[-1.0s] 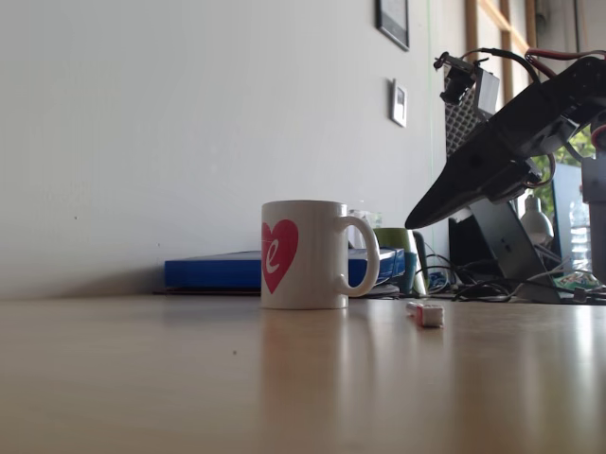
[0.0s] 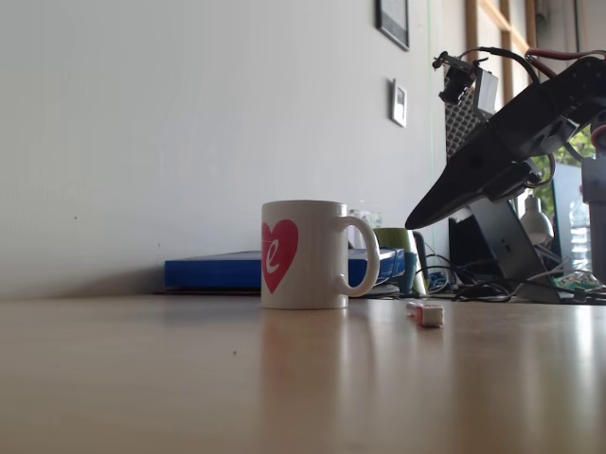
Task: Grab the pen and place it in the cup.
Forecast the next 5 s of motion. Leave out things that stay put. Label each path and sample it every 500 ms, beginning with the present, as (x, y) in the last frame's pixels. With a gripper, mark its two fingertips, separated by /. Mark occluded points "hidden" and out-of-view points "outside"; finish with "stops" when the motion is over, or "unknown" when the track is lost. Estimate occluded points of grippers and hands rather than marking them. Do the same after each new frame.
red and white marker pen: (424, 314) (424, 314) (424, 314) (424, 314) (424, 314) (424, 314) (424, 314) (424, 314) (423, 314) (424, 311) (407, 256)
gripper: (391, 209)/(391, 209) (388, 204)/(388, 204) (357, 196)/(361, 197) (384, 261)/(434, 273) (370, 264)/(428, 280) (379, 309)/(440, 311) (381, 325)/(442, 324) (378, 326)/(431, 326) (378, 326)/(397, 326) (378, 324)/(386, 324) (357, 269)/(364, 270)

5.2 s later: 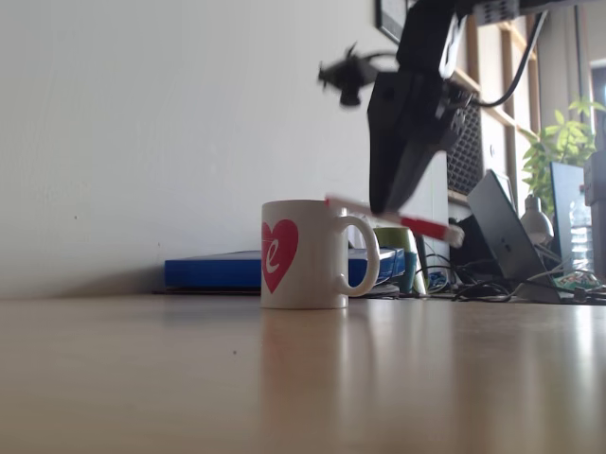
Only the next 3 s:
red and white marker pen: (396, 219) (338, 54) (313, 86) (306, 118) (303, 163) (306, 215) (309, 246)
gripper: (350, 208)/(356, 210) (320, 39)/(325, 43) (303, 69)/(307, 72) (298, 113)/(303, 116) (301, 131)/(306, 132) (303, 134)/(315, 139) (302, 149)/(327, 157)

